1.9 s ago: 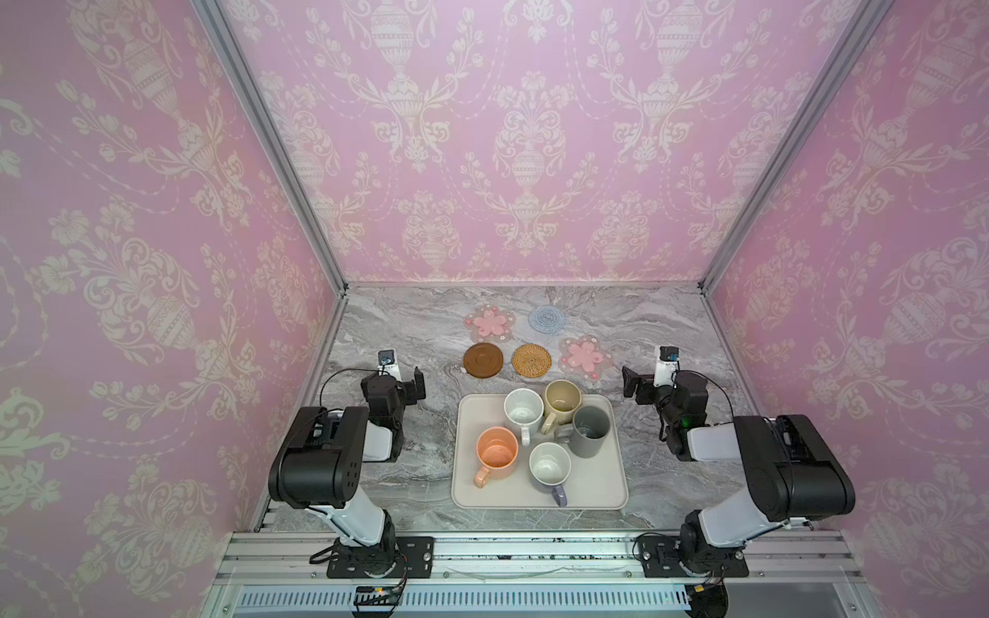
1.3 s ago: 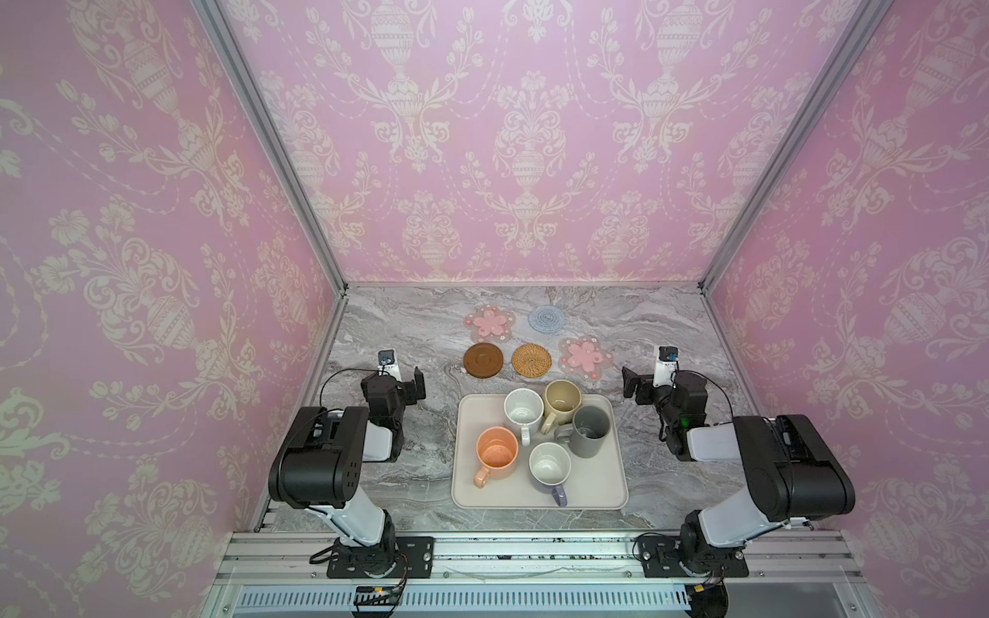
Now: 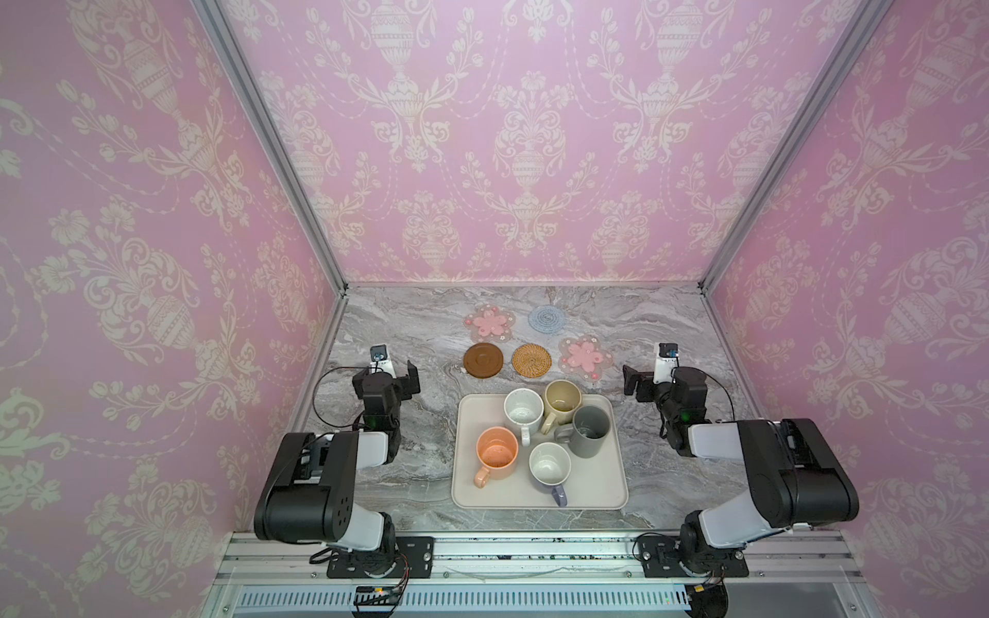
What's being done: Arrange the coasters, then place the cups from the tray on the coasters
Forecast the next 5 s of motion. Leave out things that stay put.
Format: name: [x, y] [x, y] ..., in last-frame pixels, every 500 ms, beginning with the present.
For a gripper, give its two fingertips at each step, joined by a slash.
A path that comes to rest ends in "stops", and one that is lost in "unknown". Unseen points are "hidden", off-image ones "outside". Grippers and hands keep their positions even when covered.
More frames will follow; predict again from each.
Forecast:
robot's left gripper: [370, 369]/[409, 363] [371, 350]/[411, 342] [385, 352]/[423, 345] [417, 360]/[432, 358] [445, 348]/[446, 348] [467, 337]/[467, 337] [487, 324]/[487, 324] [488, 338]/[488, 338] [491, 334]/[491, 334] [487, 345]/[487, 345] [484, 356]/[484, 356]
robot's right gripper: [625, 366]/[660, 365] [632, 354]/[669, 353] [639, 365]/[679, 364] [632, 379]/[672, 378] [627, 377]/[666, 376] [620, 368]/[659, 366] [611, 353]/[648, 351] [593, 361]/[628, 357] [571, 358]/[603, 351] [561, 357]/[593, 349] [562, 360]/[594, 352]

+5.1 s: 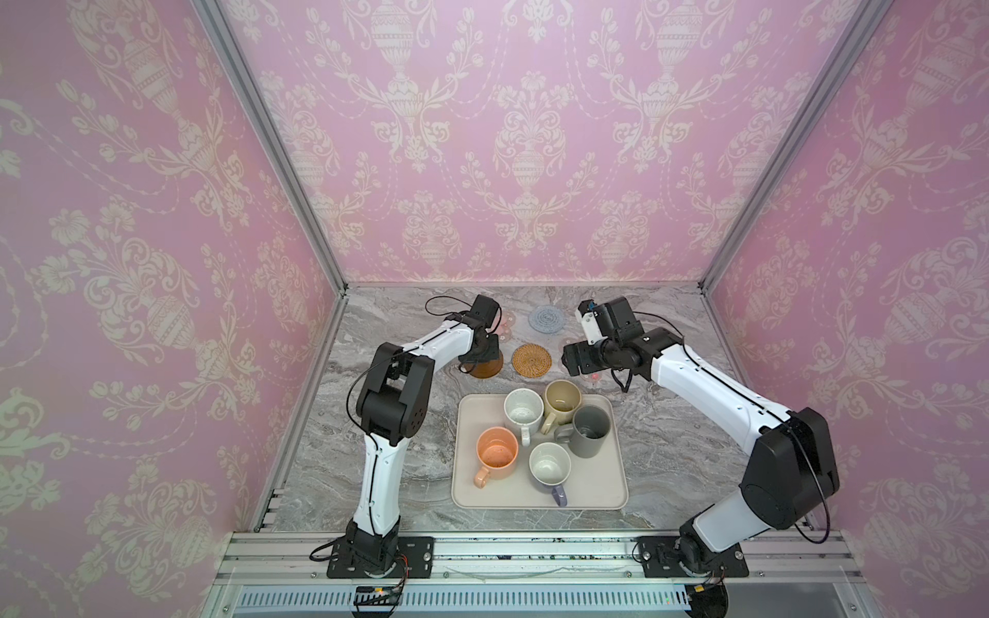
dark brown round coaster: [482, 360] [472, 362] [454, 364] [428, 366] [426, 367] [423, 368] [423, 367] [416, 363] [408, 357] stops
robot's left gripper: [483, 356]/[484, 356] [476, 358]/[476, 358] [447, 363]/[448, 363] [419, 366]/[419, 366] [401, 366]/[401, 366] [421, 362]/[421, 362] [424, 368]/[425, 368] [414, 360]/[414, 360] [404, 350]/[404, 350] [407, 350]/[409, 349] [433, 332]/[439, 329]
robot's right gripper: [563, 360]/[595, 352] [564, 361]/[596, 352] [564, 363]/[596, 354] [564, 366]/[597, 356] [559, 366]/[591, 356] [549, 370]/[581, 359] [546, 368]/[577, 357] [541, 370]/[572, 359] [537, 366]/[568, 355] [529, 360]/[559, 349] [512, 344]/[541, 335]

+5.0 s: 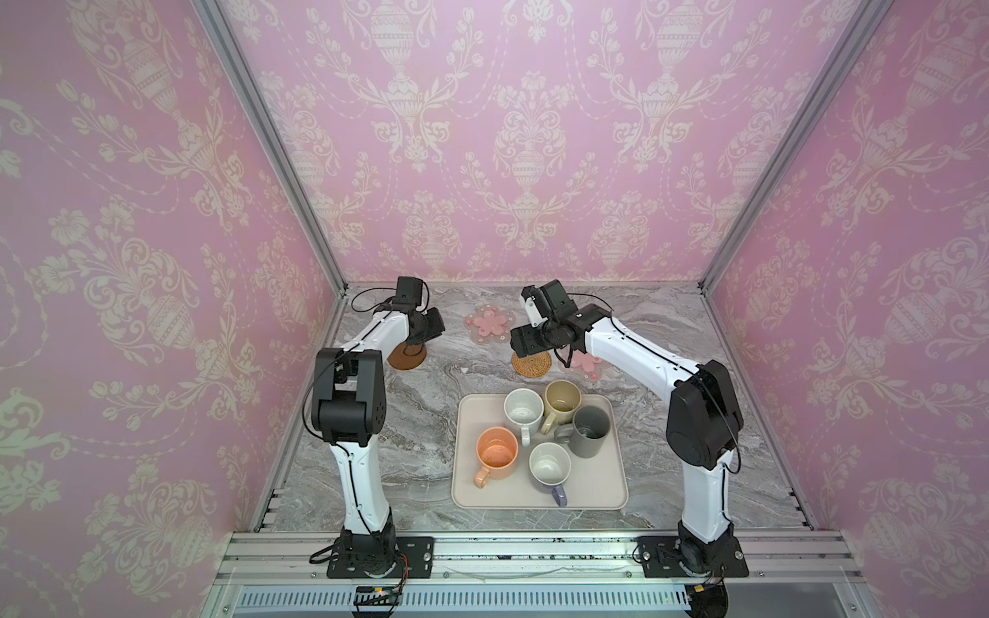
pink flower-shaped coaster: [490, 323] [490, 323] [490, 323] [490, 323] [488, 324] [483, 330] [475, 342] [469, 350] stops
robot's left gripper: [433, 332]/[439, 329] [454, 325]/[463, 321] [458, 326]/[467, 321] [462, 325]/[470, 320] [468, 330]/[475, 324] [465, 338]/[473, 332] [458, 352]/[466, 347] [451, 360]/[459, 354] stops
robot's right gripper: [512, 344]/[541, 335] [509, 323]/[531, 324] [501, 327]/[521, 331] [496, 320]/[514, 327] [490, 321]/[508, 329] [486, 327]/[504, 335] [479, 341]/[498, 348] [472, 350]/[491, 357] stops

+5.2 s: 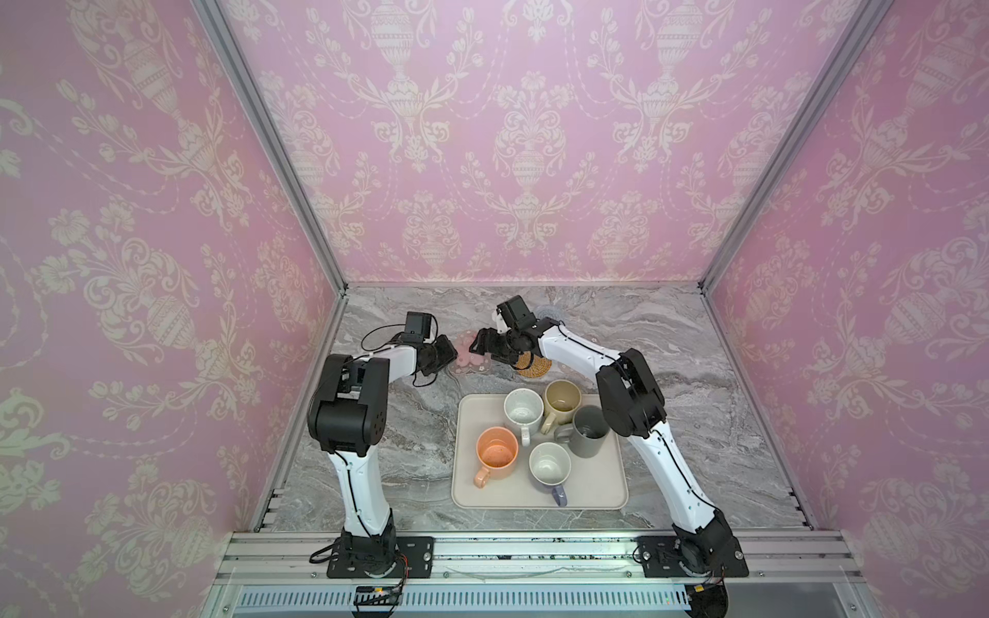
robot's left gripper: [449, 360]/[457, 353] [447, 360]/[456, 353] [443, 361]/[453, 355] [443, 369]/[453, 362] [445, 361]/[454, 354] [445, 358]/[454, 351] [437, 357]/[447, 350] [451, 350]/[461, 345] [475, 344]/[485, 340] [503, 351]/[514, 348] [522, 362]/[531, 359]
robot's right gripper: [469, 350]/[489, 357] [470, 354]/[490, 360] [478, 356]/[498, 362] [475, 355]/[495, 362] [467, 351]/[487, 358] [469, 351]/[488, 358] [480, 345]/[500, 352] [506, 336]/[528, 342] [570, 355]/[594, 361] [597, 369]/[622, 377] [603, 369]/[627, 378]

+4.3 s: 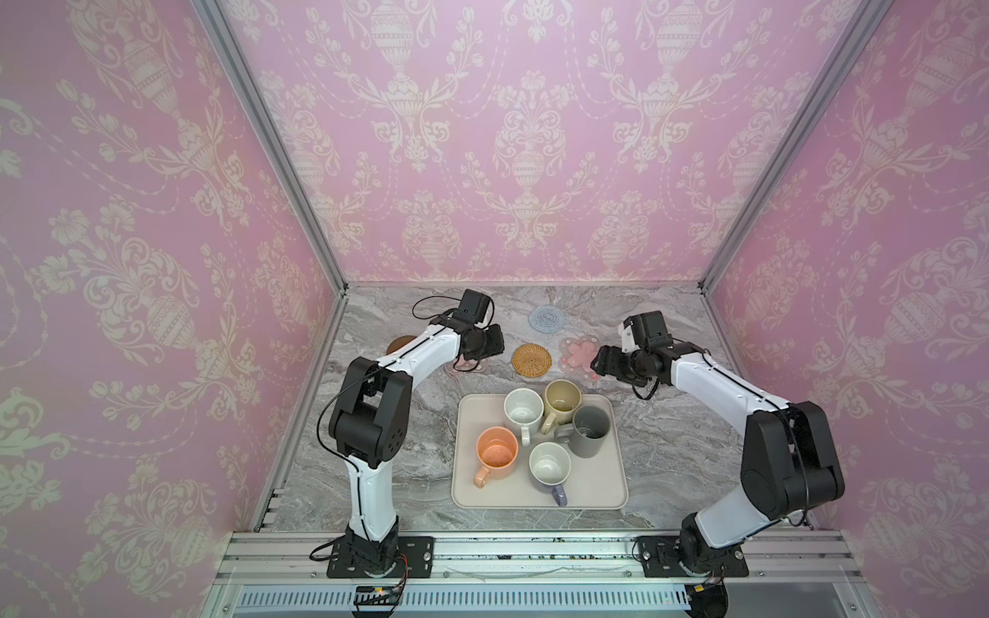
tan woven round coaster: [532, 360] [533, 360] [534, 360] [535, 358] [543, 354] [566, 356] [574, 357] stops
pink flower-shaped coaster: [583, 357] [583, 357] [583, 357] [583, 357] [587, 356] [607, 353] [615, 351] stops
robot's left gripper: [493, 350]/[503, 346] [519, 358]/[529, 355] [526, 363]/[533, 361] [525, 360]/[531, 358] [533, 356]/[539, 355] [563, 362]/[570, 361] [574, 362]/[582, 361] [575, 342]/[583, 341] [557, 332]/[565, 331] [538, 322]/[547, 321] [539, 318]/[547, 317]
robot's right gripper: [591, 365]/[617, 373] [602, 369]/[627, 378] [602, 368]/[626, 378] [602, 368]/[626, 378] [602, 368]/[626, 378] [602, 371]/[626, 381] [603, 373]/[626, 383] [604, 375]/[628, 385] [611, 370]/[635, 381] [617, 371]/[640, 382] [621, 370]/[644, 381]

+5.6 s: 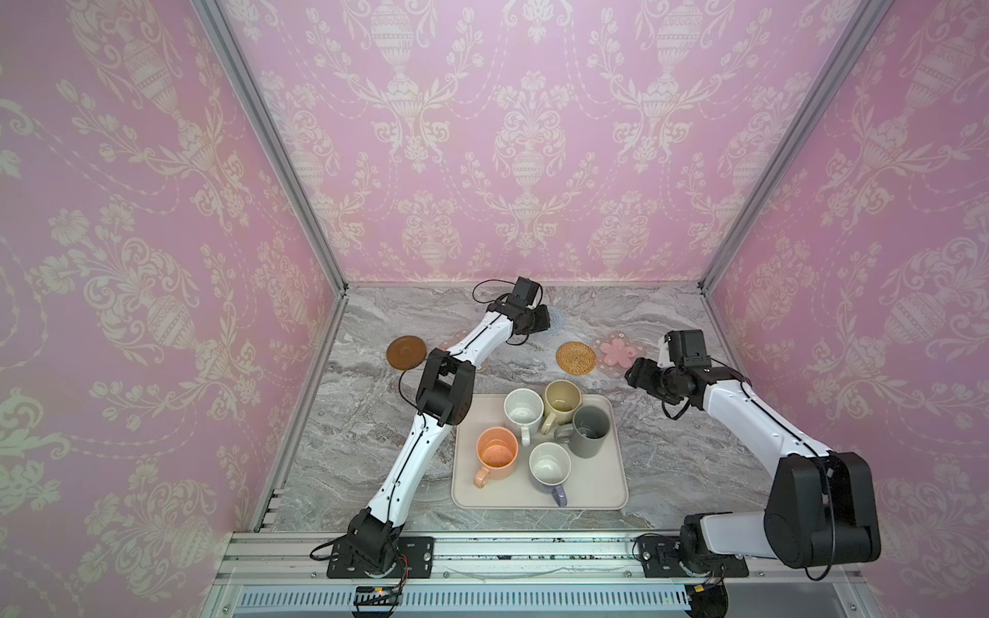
tan woven round coaster: [576, 357] [576, 357] [576, 357] [576, 357] [576, 357] [576, 357] [576, 357] [576, 357] [576, 357] [577, 353] [564, 338]
light blue round coaster: [546, 318] [540, 326] [525, 345] [518, 354] stops
robot's left gripper: [540, 323]/[547, 321] [532, 329]/[538, 327] [512, 351]/[520, 349] [509, 356]/[517, 355] [510, 357]/[517, 355] [512, 348]/[520, 346] [537, 323]/[545, 321] [562, 345]/[569, 344] [567, 359]/[572, 358] [570, 353]/[575, 352] [551, 331]/[556, 329]

